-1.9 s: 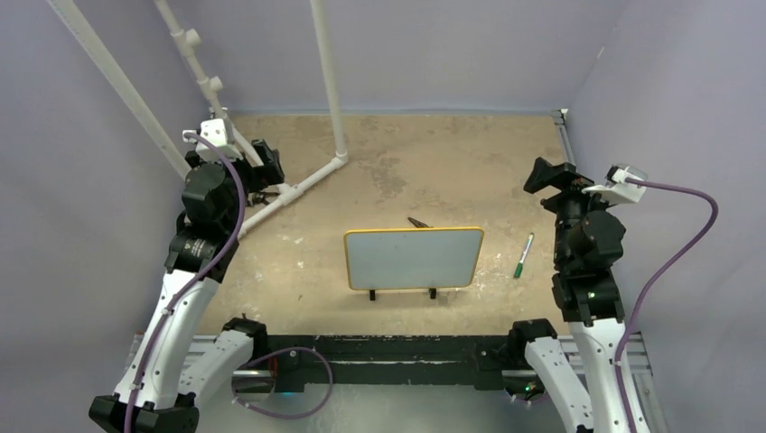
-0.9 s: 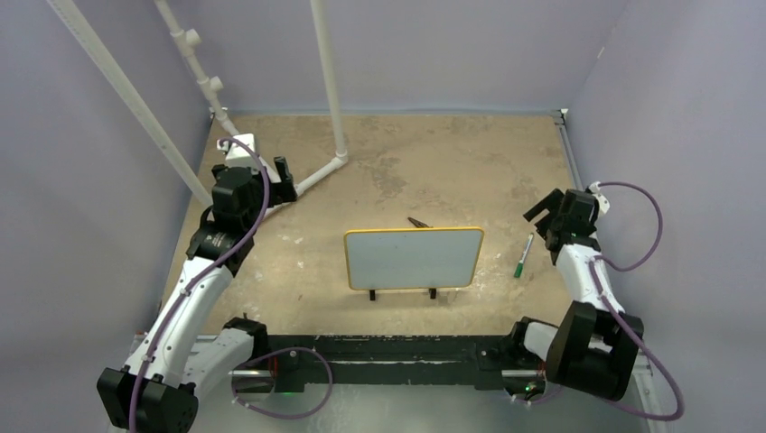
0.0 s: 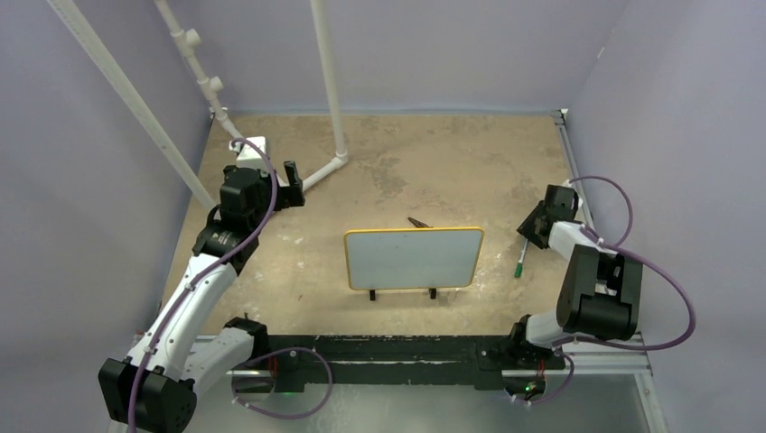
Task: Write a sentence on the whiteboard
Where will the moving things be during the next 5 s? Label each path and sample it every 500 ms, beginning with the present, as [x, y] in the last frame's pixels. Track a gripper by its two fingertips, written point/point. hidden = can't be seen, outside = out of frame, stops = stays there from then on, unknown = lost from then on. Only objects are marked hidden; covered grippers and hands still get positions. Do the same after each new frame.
white marker pen: [523, 252] [515, 240] [529, 167] [475, 151] [463, 151] [455, 158] [438, 168] [427, 190] [426, 203] [425, 208] [423, 213]
green marker cap: [518, 270] [506, 255] [518, 187] [466, 182] [454, 185] [443, 189] [413, 198] [392, 215] [389, 224] stops
robot's left gripper: [262, 183]/[300, 181] [270, 182]/[306, 182] [309, 140]/[343, 154] [421, 186]/[442, 214] [450, 191]/[466, 207] [454, 191]/[456, 193] [419, 209]/[420, 212] [396, 217]/[397, 220] [392, 227]/[392, 230] stops
robot's right gripper: [522, 231]/[530, 236] [527, 221]/[527, 221] [543, 138]/[543, 138] [488, 119]/[488, 119] [471, 121]/[471, 121] [467, 130]/[469, 129] [448, 161]/[470, 147] [425, 172]/[442, 151] [405, 203]/[413, 183] [404, 209]/[407, 199] [408, 213]/[409, 209]

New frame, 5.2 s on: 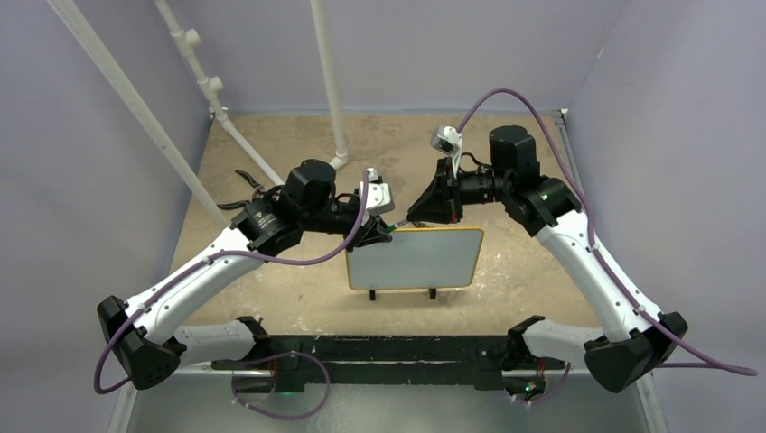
white marker pen: [423, 215] [424, 216] [419, 220] [422, 218] [438, 196] [449, 180] [450, 186] [447, 197] [434, 203] [405, 206] [384, 237]
green marker cap: [388, 230] [389, 233] [381, 237] hidden hidden hidden hidden hidden [309, 255] stops
robot's left gripper: [392, 234]/[392, 237] [398, 234]/[399, 241] [397, 234]/[397, 239] [375, 245]/[376, 249] [354, 193]/[358, 195] [307, 205]/[310, 205] [302, 253]/[306, 252] [302, 251]/[316, 247] [296, 224]/[318, 219] [304, 214]/[336, 219] [329, 222]/[349, 236]
robot's right gripper: [407, 214]/[408, 212] [406, 219]/[407, 218] [408, 220]/[408, 218] [421, 215]/[421, 213] [435, 189]/[436, 187] [445, 174]/[446, 172] [448, 176]/[450, 175] [445, 190]/[447, 188] [439, 195]/[440, 193] [409, 196]/[411, 194] [378, 231]/[380, 229]

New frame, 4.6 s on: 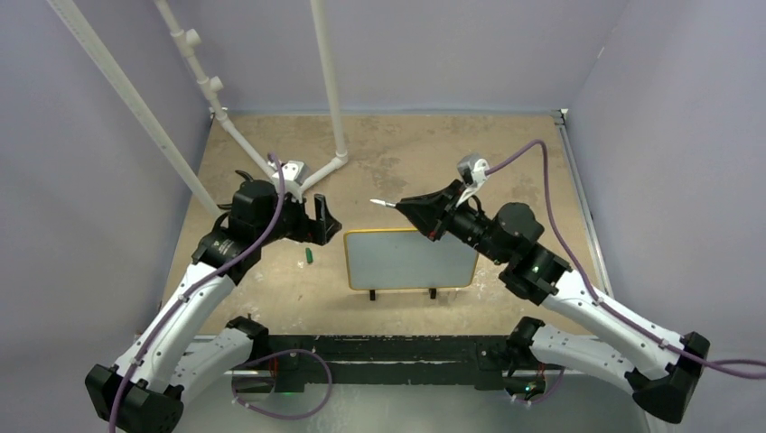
white marker pen: [400, 207] [380, 244] [381, 248] [384, 251] [385, 251] [385, 250] [385, 250] [385, 250] [383, 254] [385, 262] [384, 265]
robot's left gripper: [310, 216]/[340, 224] [333, 225]/[350, 239] [341, 234]/[350, 243] [345, 234]/[351, 240] stops
robot's right gripper: [398, 202]/[399, 201] [377, 240]/[379, 238] [378, 244]/[381, 243] [378, 249]/[380, 248] [381, 248]/[383, 247] [383, 247]/[385, 246] [382, 246]/[385, 245] [384, 246]/[386, 245] [381, 249]/[383, 249] [384, 256]/[386, 256] [382, 261]/[384, 260]

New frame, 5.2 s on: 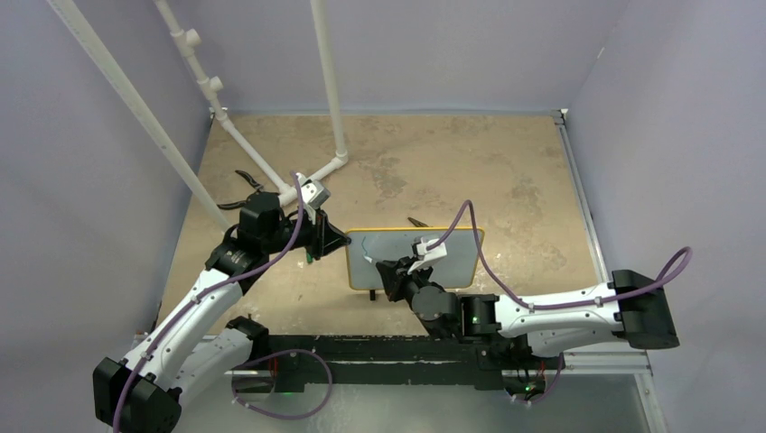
white marker pen: [383, 266] [381, 263] [392, 220] [420, 176] [444, 155] [450, 154] [450, 155] [453, 156] [457, 158] [464, 161] [470, 164]
yellow-framed whiteboard: [413, 258] [413, 258] [413, 258] [413, 258] [413, 258] [413, 258] [413, 258] [413, 257] [417, 251] [424, 233] [430, 215]
robot's left gripper: [349, 237]/[351, 239] [349, 237]/[350, 239] [324, 227]/[339, 235] [340, 254]/[355, 260] [367, 296]/[383, 302] [365, 294]/[380, 297] [368, 293]/[379, 294] [372, 293]/[377, 293] [372, 283]/[376, 284] [382, 269]/[386, 269] [391, 253]/[395, 252]
robot's right gripper: [380, 260]/[382, 260] [375, 258]/[378, 257] [386, 235]/[388, 234] [421, 154]/[423, 154] [445, 147]/[448, 147] [452, 147]/[454, 147] [453, 149]/[455, 148] [454, 149]/[456, 149] [458, 153]/[460, 153] [468, 155]/[471, 155] [472, 158]/[475, 158]

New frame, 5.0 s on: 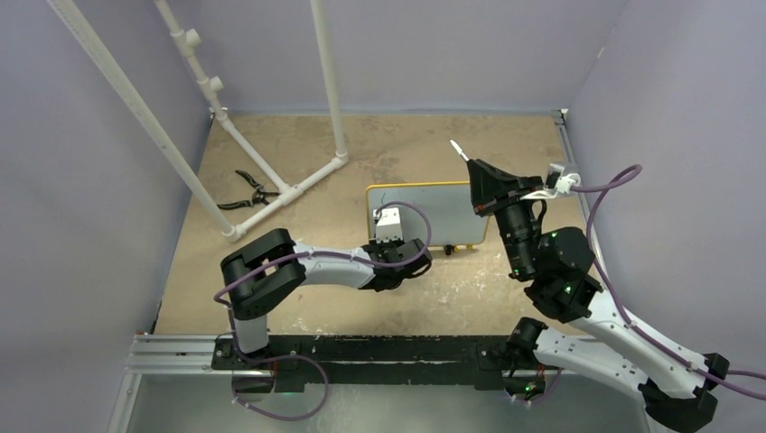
white marker pen: [470, 164] [466, 173] [466, 185] [440, 202] [420, 220] [418, 216] [420, 211] [412, 213] stops
robot's left gripper: [391, 253]/[395, 252] [386, 249]/[407, 247] [378, 247]/[407, 252] [343, 193]/[373, 203] [342, 182]/[362, 197] [346, 180]/[363, 195] [347, 182]/[363, 194] [362, 189]/[373, 200] [373, 199]/[377, 204] stops
robot's right gripper: [472, 158]/[474, 158] [468, 167]/[470, 166] [462, 183]/[464, 183] [444, 195]/[446, 194] [419, 217]/[421, 217] [418, 208]/[419, 207] [418, 211]/[419, 210] [414, 207]/[416, 206] [408, 210]/[410, 209] stops

